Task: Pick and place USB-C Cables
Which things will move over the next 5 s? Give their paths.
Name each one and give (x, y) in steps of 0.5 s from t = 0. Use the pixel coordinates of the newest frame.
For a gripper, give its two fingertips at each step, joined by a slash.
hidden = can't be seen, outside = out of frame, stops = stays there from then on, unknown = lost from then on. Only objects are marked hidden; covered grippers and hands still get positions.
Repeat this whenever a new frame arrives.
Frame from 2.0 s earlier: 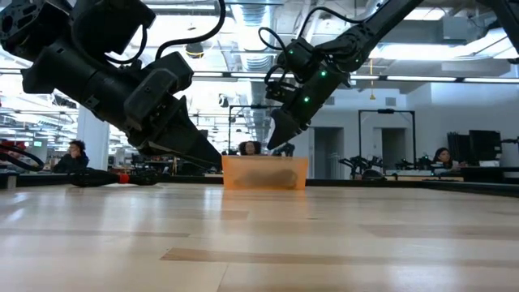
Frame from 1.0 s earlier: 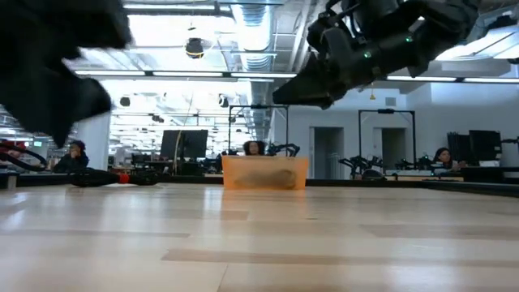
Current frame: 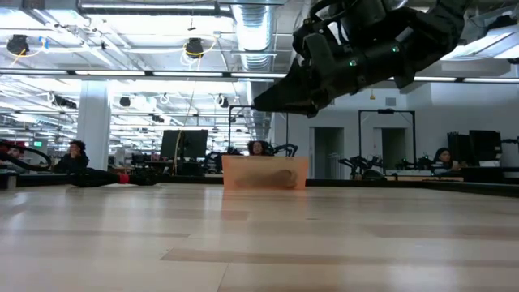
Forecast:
pink coiled cable: hidden hidden hidden hidden hidden (66, 114) (164, 82) (208, 71) (221, 54) (230, 79) (250, 122)
robot's left gripper: outside outside outside outside outside (47, 113)/(46, 113) (161, 98)/(161, 98) (206, 79)/(206, 79) (214, 65)/(214, 65) (215, 65)/(216, 61) (227, 54)/(230, 47)
robot's right gripper: (255, 103)/(257, 107) (256, 105)/(258, 109) (257, 104)/(258, 109) (257, 106)/(259, 111) (256, 103)/(258, 108) (251, 53)/(251, 61) outside/(241, 14) (231, 16)/(231, 39) (229, 23)/(229, 28) (230, 55)/(231, 56) (242, 100)/(243, 100)

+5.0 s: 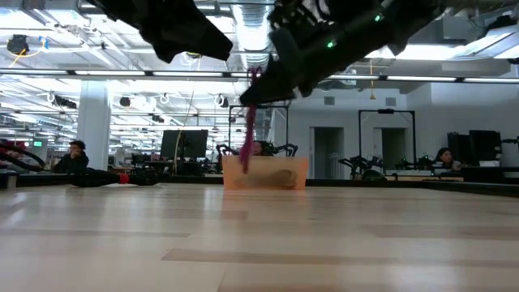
pink coiled cable: (250, 122) (302, 96) (303, 97) (282, 121) (270, 143) hidden hidden hidden hidden hidden hidden
robot's left gripper: (227, 54)/(230, 47) (229, 75)/(230, 70) (229, 64)/(231, 60) (188, 87)/(189, 83) (183, 82)/(185, 78) (183, 83)/(185, 80) (182, 78)/(183, 74) (152, 68)/(154, 62) (140, 92)/(143, 86) (133, 100)/(139, 97) (139, 85)/(144, 81)
robot's right gripper: (242, 100)/(243, 100) (304, 79)/(305, 79) (301, 85)/(301, 85) (276, 111)/(277, 111) (264, 144)/(265, 144) (254, 145)/(257, 141) (241, 136)/(249, 132) (190, 92)/(201, 98) (168, 89)/(183, 96) (165, 99)/(181, 108) (143, 129)/(159, 134)

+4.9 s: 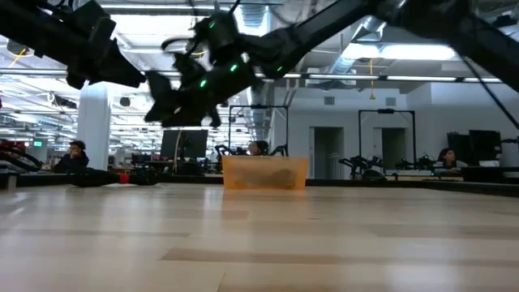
black coiled cable with red strap: (114, 178) (114, 178) (114, 178) (114, 178) (114, 178) (114, 178) (114, 178) (121, 177) (144, 131) (172, 73) (188, 39)
robot's left gripper: (139, 84)/(144, 80) (138, 85)/(143, 82) (136, 85)/(142, 82) (138, 91)/(143, 87) (125, 117)/(132, 114) (112, 158)/(125, 161) (105, 174)/(119, 181) (118, 179)/(119, 180) (152, 140)/(153, 140) (177, 57)/(177, 56) (183, 46)/(182, 45)
robot's right gripper: (147, 120)/(164, 126) (131, 144)/(148, 148) (142, 154)/(158, 157) (169, 86)/(184, 90) (225, 93)/(237, 102) (231, 94)/(241, 102) (228, 88)/(239, 98) (230, 94)/(242, 101) (200, 84)/(213, 97) (198, 63)/(211, 81) (199, 45)/(210, 61)

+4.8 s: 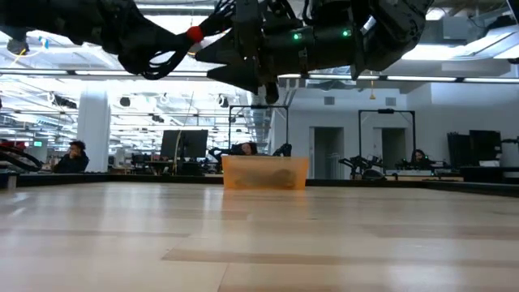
black coiled cable with red strap: (188, 39) (187, 39) (187, 40) (198, 75) (176, 69) (159, 51) (188, 63) (218, 84) (245, 105) (273, 126) (275, 143)
robot's left gripper: (182, 44)/(182, 43) (182, 43)/(181, 42) (181, 47)/(181, 46) (167, 94)/(169, 94) (161, 105)/(163, 106) (161, 105)/(163, 105) (161, 105)/(163, 105) (164, 101)/(167, 101) stops
robot's right gripper: (198, 56)/(209, 73) (204, 18)/(214, 36) (204, 18)/(208, 26) (210, 61)/(212, 62) (198, 55)/(199, 55) (194, 13)/(194, 13) (197, 26)/(197, 26) (260, 103)/(260, 102) (278, 114)/(278, 113) (281, 119)/(281, 118) (278, 122)/(279, 117)

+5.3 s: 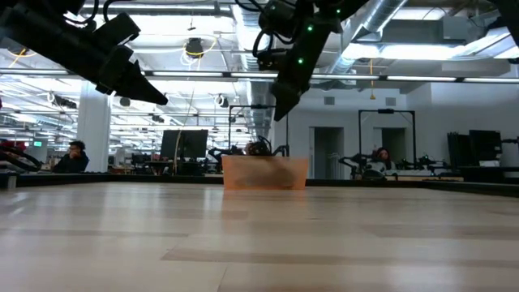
black coiled cable with red strap: (270, 161) (270, 161) (261, 170) stops
robot's left gripper: (164, 101)/(167, 101) (164, 101)/(167, 101) (166, 98)/(169, 98) (165, 97)/(167, 97) (154, 56)/(154, 54) (159, 18)/(159, 17) (155, 21)/(155, 21) (143, 24)/(143, 24) (125, 24)/(125, 24) (118, 25)/(118, 25) (119, 26)/(119, 26)
robot's right gripper: (276, 119)/(282, 111) (268, 136)/(273, 134) (249, 147)/(252, 144) (229, 110)/(233, 110) (265, 49)/(265, 51) outside (380, 2)/(380, 2) (395, 32)/(395, 32) (400, 34)/(400, 34) (400, 44)/(400, 44) (394, 51)/(394, 51)

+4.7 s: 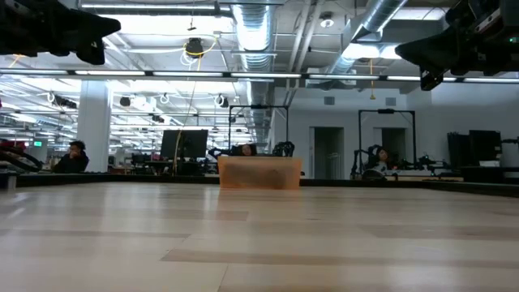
robot's left gripper: (118, 25)/(118, 25) (121, 27)/(121, 27) (130, 48)/(130, 48) (135, 63)/(135, 63) (136, 66)/(136, 66) stops
robot's right gripper: (397, 49)/(397, 49) (396, 53)/(396, 53) (400, 49)/(400, 49) (407, 51)/(407, 51) (408, 71)/(407, 72) (409, 86)/(408, 88) stops

